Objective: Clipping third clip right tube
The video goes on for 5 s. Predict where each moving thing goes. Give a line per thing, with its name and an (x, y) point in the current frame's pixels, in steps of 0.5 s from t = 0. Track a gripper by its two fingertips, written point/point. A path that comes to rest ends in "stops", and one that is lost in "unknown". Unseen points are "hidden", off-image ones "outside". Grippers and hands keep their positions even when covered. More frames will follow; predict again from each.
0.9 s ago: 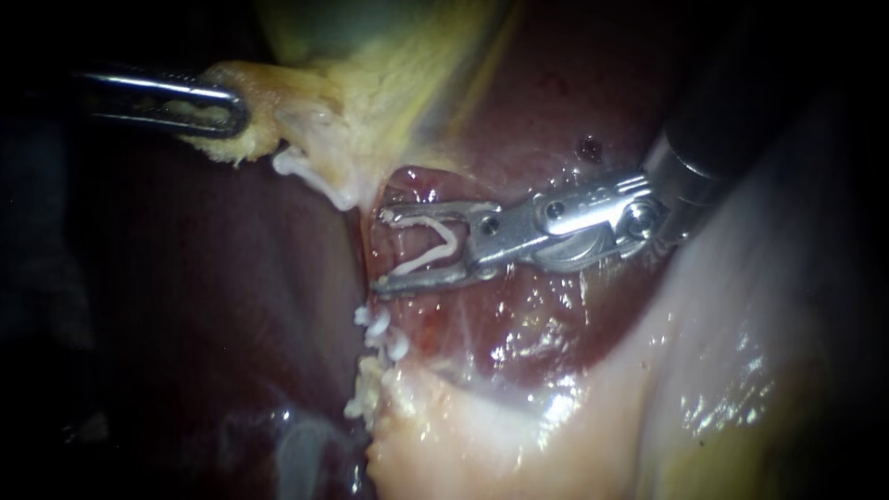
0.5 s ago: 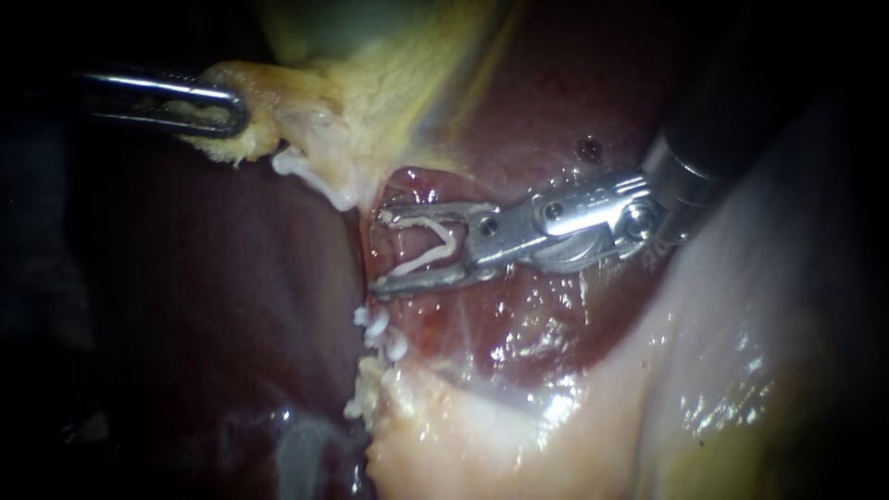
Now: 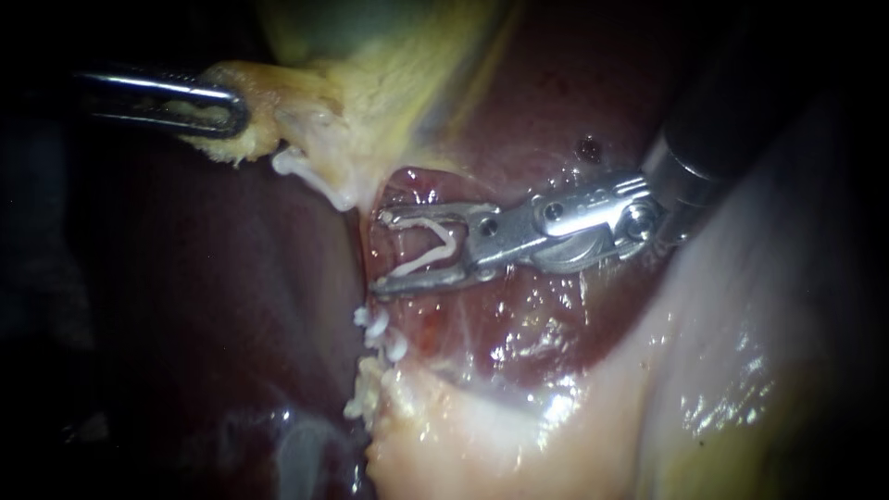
white surgical clip: (421, 246) (438, 251) (463, 256) (479, 258) (463, 256) (433, 254) (396, 250) (376, 243) stops
thin reddish tube: (368, 271) (385, 272) (400, 275) (407, 275) (407, 275) (407, 275) (407, 275) (394, 275) stops
white surgical clip: (371, 321) (386, 318) (400, 322) (408, 319) (410, 319) (410, 319) (410, 319) (400, 325) stops
white surgical clip: (386, 342) (399, 342) (413, 346) (421, 342) (421, 342) (421, 342) (421, 342) (413, 347) stops
right gripper: (379, 215)/(374, 289) (397, 219)/(390, 294) (422, 226)/(414, 301) (435, 228)/(426, 304) (418, 228)/(411, 301) (390, 225)/(381, 296) (353, 218)/(342, 289) (331, 214)/(321, 283) (324, 218)/(317, 289) stops

